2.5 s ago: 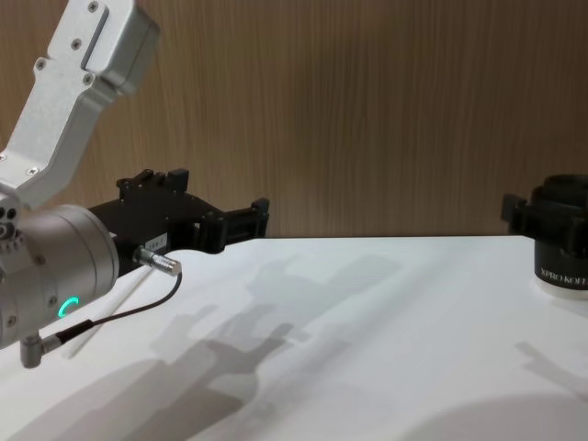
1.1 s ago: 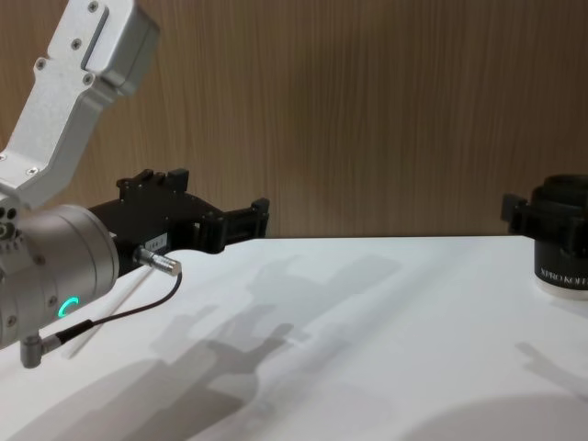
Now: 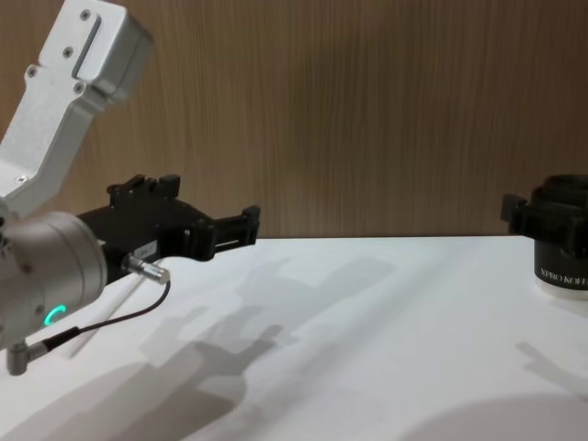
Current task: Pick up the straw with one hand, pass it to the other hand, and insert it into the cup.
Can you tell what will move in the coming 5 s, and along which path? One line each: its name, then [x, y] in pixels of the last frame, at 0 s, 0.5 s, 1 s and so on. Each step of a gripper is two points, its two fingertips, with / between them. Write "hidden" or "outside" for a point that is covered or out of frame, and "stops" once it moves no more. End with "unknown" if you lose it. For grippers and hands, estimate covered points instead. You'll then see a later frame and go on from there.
left gripper: [175, 185]/[254, 216] [137, 192]/[218, 223] [95, 203]/[179, 230] [63, 233]/[150, 247] [41, 273]/[130, 276] [38, 288]/[127, 285] [38, 299]/[125, 297] [47, 309]/[133, 309] [54, 318]/[138, 315] [55, 320]/[140, 317] [59, 321]/[138, 318]

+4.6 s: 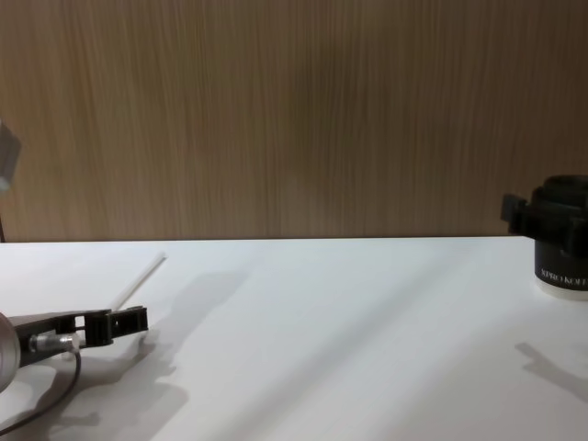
white straw: [115, 305] [115, 305] [115, 305] [115, 305] [115, 305] [115, 305] [115, 305] [115, 305] [116, 304] [118, 302] [125, 293]
left gripper: [55, 321]/[141, 317] [60, 322]/[137, 319] [66, 322]/[133, 320] [72, 322]/[129, 320] [78, 322]/[125, 322] [85, 323]/[120, 322] [93, 323]/[117, 322] [101, 324]/[113, 324] [105, 324]/[111, 324] [106, 324]/[111, 324] [106, 313]/[113, 314]

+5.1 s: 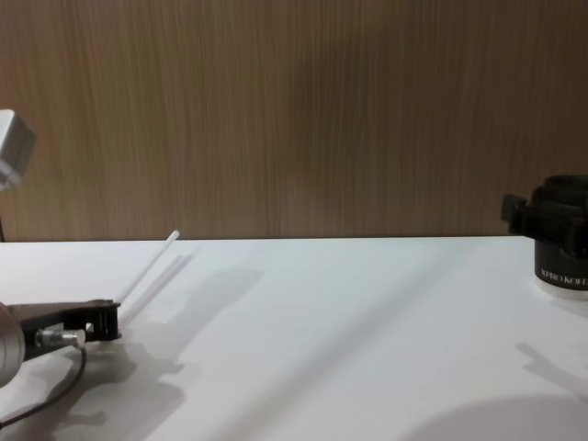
white straw: [126, 291] [157, 228] [209, 153] [267, 94] [310, 61] [320, 54] stops
left gripper: [107, 311]/[113, 311] [126, 252]/[131, 254] [161, 186]/[168, 189] [210, 134]/[217, 137] [248, 105]/[255, 109] [261, 96]/[268, 100] [266, 93]/[273, 97] stops
right gripper: [508, 208]/[586, 204] [508, 208]/[586, 204] [508, 208]/[586, 204] [508, 208]/[586, 204] [508, 208]/[586, 204] [509, 198]/[586, 197] [515, 151]/[586, 162] [514, 89]/[577, 126] [501, 38]/[549, 97] [474, 17]/[517, 88] [439, 24]/[481, 91]

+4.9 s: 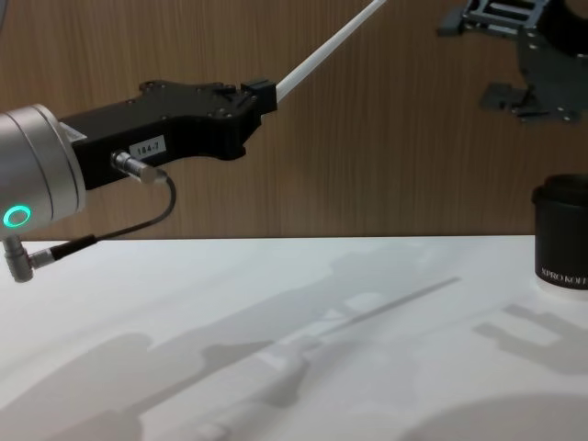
white straw: [324, 51] [324, 51] [324, 51] [324, 51] [324, 51] [324, 51] [325, 52] [327, 57] [329, 63] [333, 82] [353, 109]
left gripper: [266, 93]/[274, 97] [266, 93]/[274, 97] [266, 93]/[274, 97] [266, 93]/[274, 97] [266, 93]/[274, 97] [266, 93]/[274, 97] [266, 93]/[274, 97] [266, 93]/[274, 97] [266, 93]/[274, 97] [264, 91]/[278, 98] [256, 87]/[290, 100]
right gripper: [443, 27]/[486, 96] [421, 12]/[459, 68] [404, 0]/[438, 41] [401, 0]/[435, 23] [389, 0]/[423, 32] [379, 0]/[413, 42] [369, 0]/[401, 40] [373, 2]/[391, 28] [381, 10]/[387, 19] [383, 13]/[387, 19] [390, 11]/[395, 16]

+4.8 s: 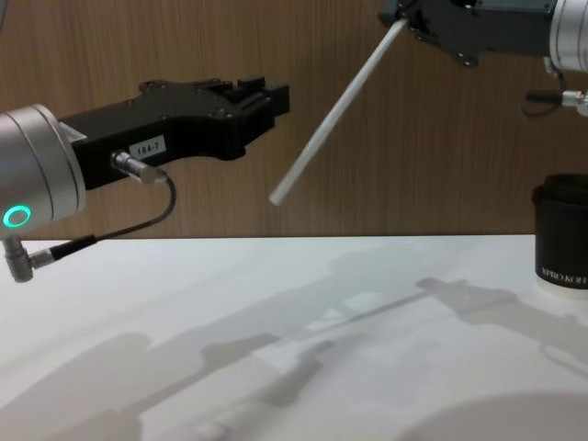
white straw: [340, 108] [373, 110] [405, 113] [476, 88] [541, 59] [569, 49] [576, 62] [582, 75] [577, 81] [569, 101] [555, 163]
left gripper: [260, 88]/[285, 98] [249, 85]/[297, 102] [238, 82]/[310, 107] stops
right gripper: [383, 14]/[388, 19] [401, 8]/[407, 11] [418, 1]/[425, 2] [472, 0]/[479, 0] [526, 0]/[535, 0] [556, 0]/[564, 0] [564, 0]/[572, 0] [572, 0]/[581, 0] [567, 0]/[575, 0] [554, 0]/[563, 0] [536, 0]/[584, 0]

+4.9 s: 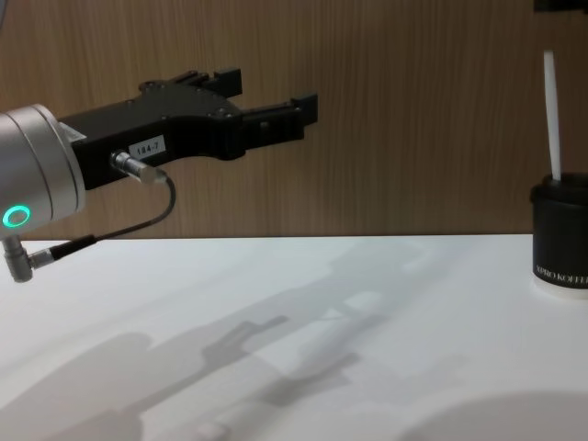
left gripper: [236, 81]/[312, 107] [237, 80]/[313, 107] [255, 62]/[334, 81] [248, 36]/[330, 49] [243, 17]/[326, 32] [259, 5]/[341, 24] [283, 0]/[364, 16] [293, 0]/[374, 12] [295, 0]/[377, 11] stops
right gripper: [538, 0]/[582, 0] [526, 1]/[586, 0] [517, 3]/[586, 0] [504, 16]/[576, 3] [494, 39]/[562, 18] [490, 58]/[554, 38] [487, 65]/[554, 48] stops

